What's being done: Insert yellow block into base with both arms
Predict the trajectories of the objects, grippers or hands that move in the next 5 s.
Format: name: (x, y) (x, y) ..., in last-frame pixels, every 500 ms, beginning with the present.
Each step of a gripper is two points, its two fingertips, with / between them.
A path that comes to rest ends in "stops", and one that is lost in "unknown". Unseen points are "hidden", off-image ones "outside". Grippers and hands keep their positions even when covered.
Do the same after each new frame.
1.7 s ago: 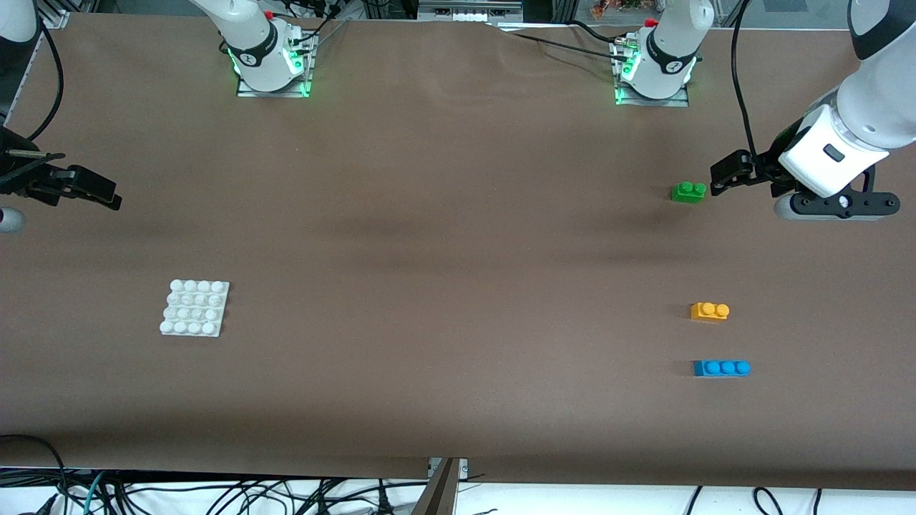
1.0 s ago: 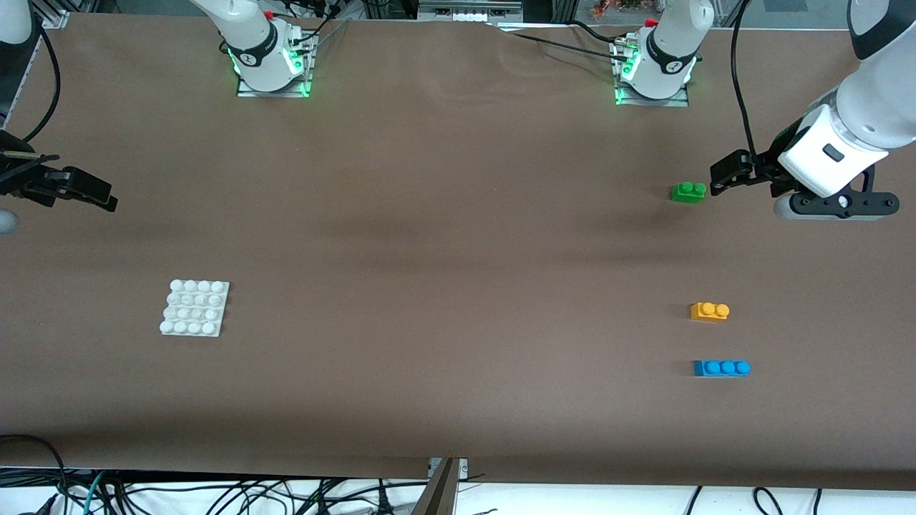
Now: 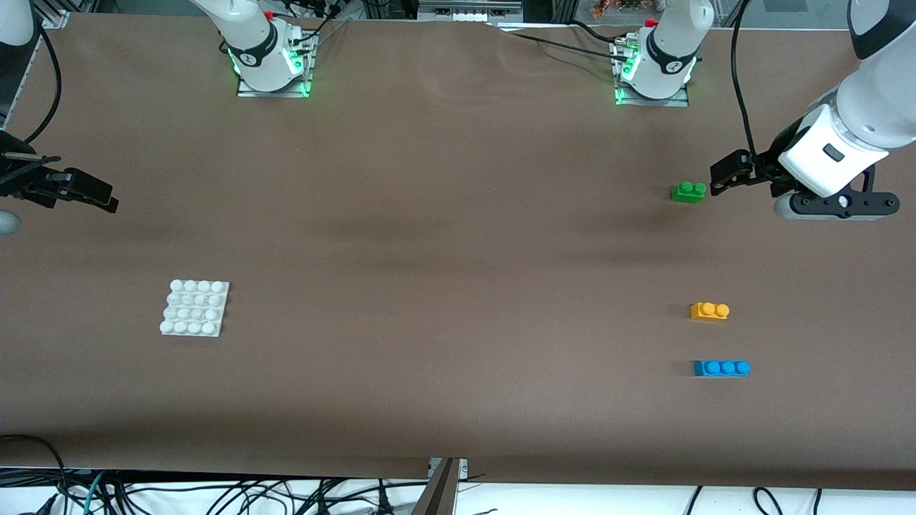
robot's right gripper: (57, 203)/(113, 207) (57, 203)/(113, 207) (56, 204)/(112, 209) (57, 205)/(112, 209) (57, 206)/(112, 211) (63, 227)/(117, 233) (100, 266)/(145, 274) (134, 278)/(176, 284) (153, 290)/(192, 296) (153, 293)/(191, 298) (159, 298)/(197, 303)

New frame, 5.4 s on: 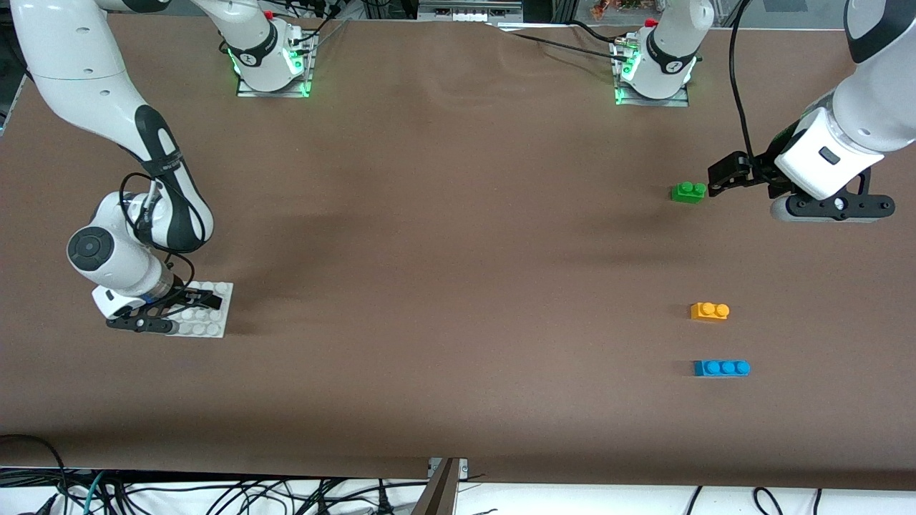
white studded base plate: (199, 309) (233, 316) (278, 316) (323, 316) (368, 316) (401, 307) (433, 298) (460, 290) (466, 289) stops
robot's right gripper: (172, 304)/(210, 308) (205, 311)/(241, 314) (248, 317)/(284, 320) (300, 315)/(335, 318) (340, 312)/(376, 314) (387, 301)/(423, 302) (411, 298)/(447, 298) (436, 287)/(471, 286) (439, 288)/(475, 286) (437, 299)/(477, 298) (364, 330)/(409, 328)

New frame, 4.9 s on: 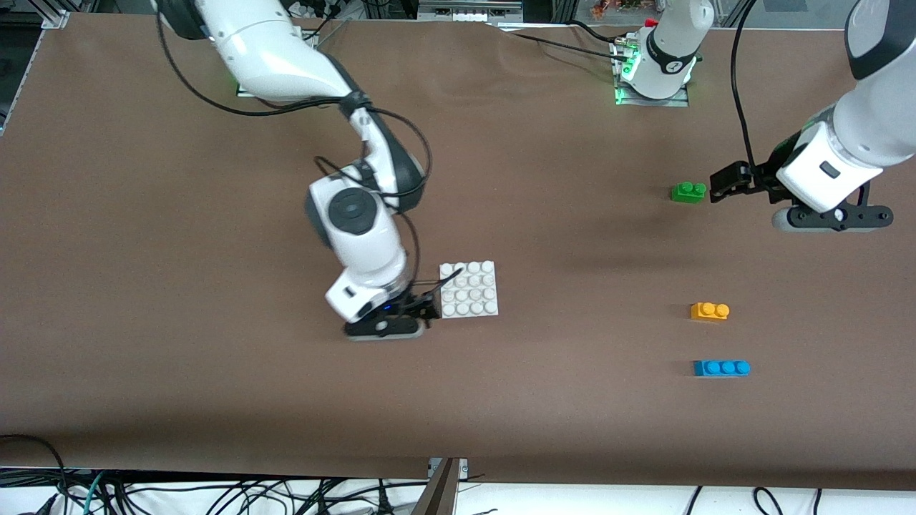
yellow block: (710, 312) (710, 312) (710, 312) (710, 312) (710, 312) (710, 312) (709, 312) (708, 312) (707, 314) (684, 317) (614, 303)
robot's left gripper: (714, 198)/(768, 197) (744, 224)/(796, 219) (757, 281)/(804, 283) (723, 304)/(764, 310) (703, 307)/(742, 317) (696, 306)/(735, 316) (693, 306)/(731, 317) (689, 305)/(723, 315) (694, 308)/(721, 316) (677, 311)/(706, 319) (601, 302)/(632, 307)
robot's right gripper: (381, 325)/(424, 323) (283, 340)/(331, 339) (177, 332)/(231, 338) (105, 257)/(161, 267) (53, 235)/(113, 243) stops

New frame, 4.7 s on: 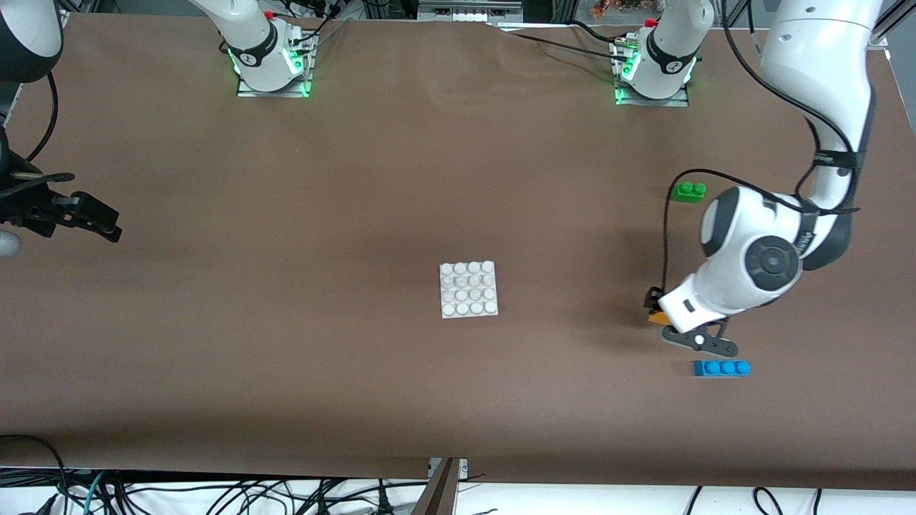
yellow block: (667, 316) (575, 294) (496, 282) (473, 282) stops
robot's left gripper: (653, 310)/(683, 318) (561, 292)/(591, 295) (486, 275)/(515, 277) (455, 276)/(482, 278) (453, 274)/(480, 276) (454, 274)/(481, 277) (454, 274)/(481, 276) (454, 275)/(481, 277) (454, 275)/(481, 278) (454, 277)/(481, 278) (445, 278)/(483, 281)

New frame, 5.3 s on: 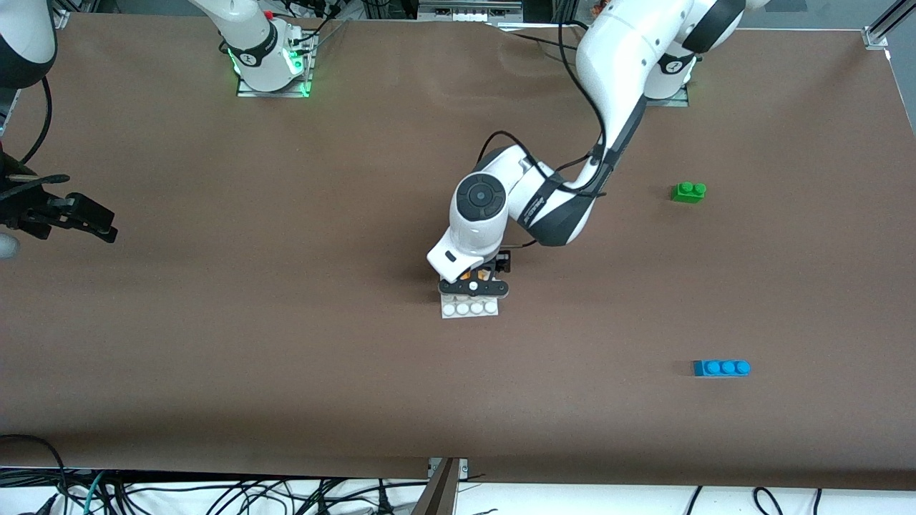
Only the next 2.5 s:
robot's left gripper: (452, 268)/(492, 269) (524, 248)/(572, 242) (653, 222)/(708, 210) (713, 188)/(773, 190) (731, 193)/(786, 200) (740, 190)/(796, 197)

